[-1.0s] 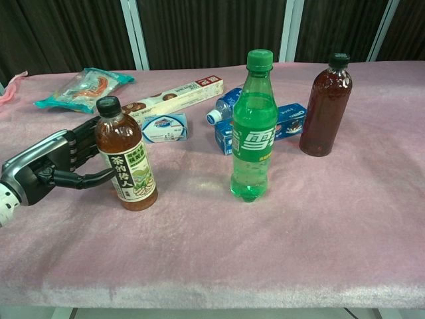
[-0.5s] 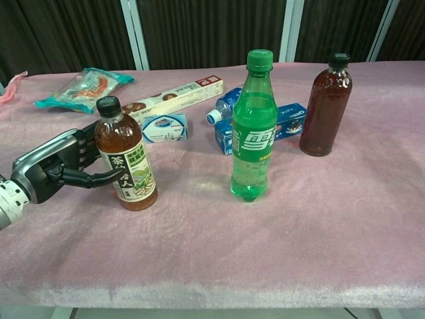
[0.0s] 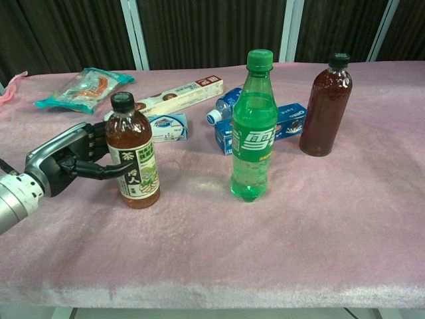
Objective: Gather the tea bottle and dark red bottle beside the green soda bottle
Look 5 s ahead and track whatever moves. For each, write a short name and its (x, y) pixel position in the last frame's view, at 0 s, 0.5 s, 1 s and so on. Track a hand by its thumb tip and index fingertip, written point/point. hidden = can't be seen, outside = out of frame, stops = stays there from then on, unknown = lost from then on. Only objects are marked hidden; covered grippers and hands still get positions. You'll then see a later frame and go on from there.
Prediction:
tea bottle with cream label: (132, 154) (171, 136) (195, 144) (206, 150) (207, 152) (206, 155) stops
left robot hand: (136, 164)/(134, 122) (177, 151)/(173, 106) (202, 158)/(195, 114) (212, 163)/(206, 119) (212, 165)/(207, 121) (211, 169)/(201, 113) (190, 163)/(186, 100) (88, 163)/(97, 92) outside outside outside
right robot hand: outside outside outside outside outside outside outside outside outside (331, 112)/(327, 74) (320, 106)/(323, 76)

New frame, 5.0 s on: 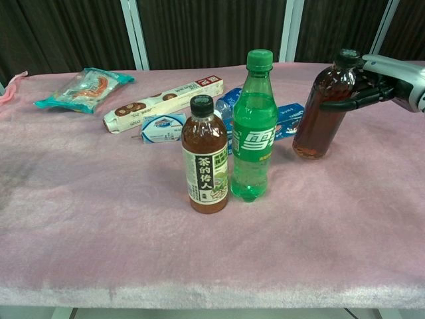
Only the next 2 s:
dark red bottle: (325, 107) (308, 128) (300, 140) stops
right robot hand: (320, 106)/(323, 76) (303, 130)/(307, 94) (294, 140)/(297, 104) (319, 133)/(307, 80) outside

